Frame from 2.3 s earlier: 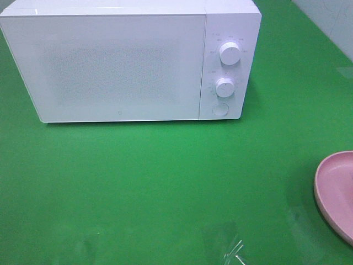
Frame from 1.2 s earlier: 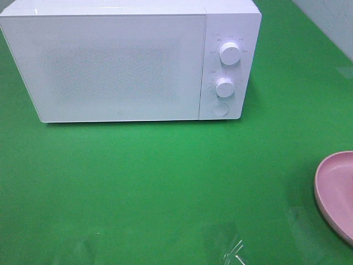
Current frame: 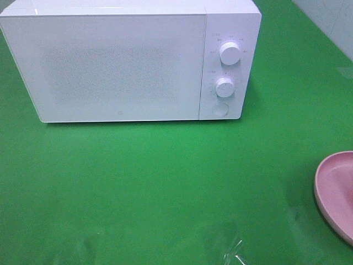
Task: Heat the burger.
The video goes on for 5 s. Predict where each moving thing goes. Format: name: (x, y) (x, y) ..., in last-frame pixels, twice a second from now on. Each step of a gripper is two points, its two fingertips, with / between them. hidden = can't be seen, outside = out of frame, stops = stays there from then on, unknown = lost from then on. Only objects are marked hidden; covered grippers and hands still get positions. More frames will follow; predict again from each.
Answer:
black robot gripper: outside (343, 71)/(347, 62) (340, 85)/(339, 65) (330, 98)/(326, 73) (317, 105)/(316, 82) (304, 113)/(306, 91) (260, 136)/(264, 116) (241, 124)/(246, 108) (234, 122)/(239, 110) (237, 130)/(241, 123) (240, 139)/(243, 136)

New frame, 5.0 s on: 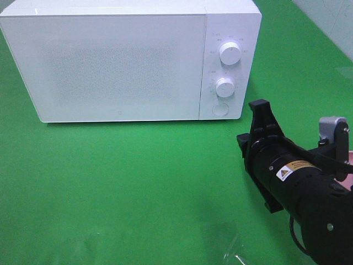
white microwave door: (113, 68) (113, 68) (113, 68) (113, 68) (113, 68) (113, 68) (109, 76) (102, 87) (66, 117) (44, 130) (44, 130)
black robot gripper: (240, 139)/(243, 136) (234, 130)/(237, 127) (228, 121)/(231, 119) (223, 111)/(225, 109) (220, 110)/(222, 108) (220, 112)/(222, 109) (219, 111)/(221, 108) (218, 110)/(221, 107) (218, 110)/(221, 107) (218, 111)/(220, 108) (223, 107)/(226, 104)

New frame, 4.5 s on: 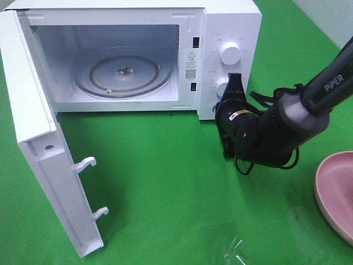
black robot gripper: (218, 111)/(220, 108) (223, 107)/(226, 104) (228, 132)/(230, 129) (231, 141)/(233, 138) (236, 159)/(239, 157) (257, 209)/(262, 207) (300, 218)/(306, 215) (328, 189)/(337, 183) (328, 177)/(348, 172) (333, 177)/(352, 174) (336, 193)/(352, 189)

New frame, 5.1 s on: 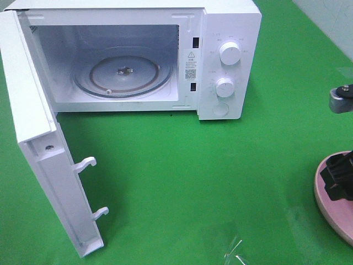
black robot gripper: (334, 198)/(352, 194) (320, 205)/(343, 201) (306, 211)/(330, 206) (303, 212)/(339, 205) (306, 212)/(339, 205) (313, 211)/(335, 206) (320, 211)/(330, 206) (330, 209)/(338, 205) (341, 208)/(347, 203) (349, 207)/(352, 203) (350, 214)/(352, 209)

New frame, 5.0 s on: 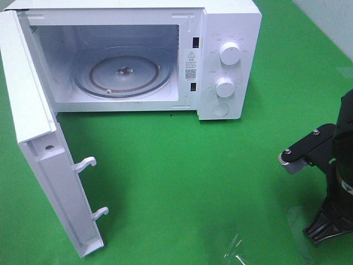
pink plate: hidden hidden (352, 189) (352, 175) (348, 169) (328, 165) (300, 162) (274, 159) (263, 157) (238, 158) (227, 149)
burger: hidden hidden hidden (352, 151) (352, 151) (331, 143) (298, 136) (264, 128) (248, 125) (218, 128) (208, 119)
black robot gripper: (350, 214)/(352, 209) (351, 222)/(352, 216) (352, 225)/(352, 218) (352, 220)/(352, 212) (352, 218)/(352, 210) (344, 214)/(344, 205) (324, 210)/(324, 201) (301, 204)/(301, 195) (292, 200)/(292, 191) (275, 198)/(274, 189) (267, 184)/(267, 175)

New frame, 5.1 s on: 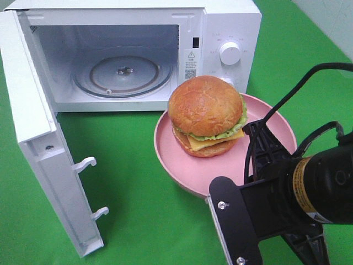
pink plate: (225, 146) (219, 160) (211, 144) (206, 136) (203, 129) (190, 123) (169, 117) (153, 112) (144, 105) (134, 101) (124, 94)
burger: (207, 116) (197, 132) (192, 116) (189, 108) (187, 101) (174, 96) (153, 93) (137, 88) (129, 83) (118, 81) (110, 75)
black robot gripper: (266, 181)/(266, 172) (264, 190)/(265, 182) (258, 172)/(259, 163) (255, 161)/(256, 153) (252, 154)/(253, 145) (234, 148)/(235, 139) (207, 142)/(208, 134) (185, 136)/(186, 129) (171, 129)/(171, 122) (158, 124)/(159, 117) (145, 116)/(146, 110)

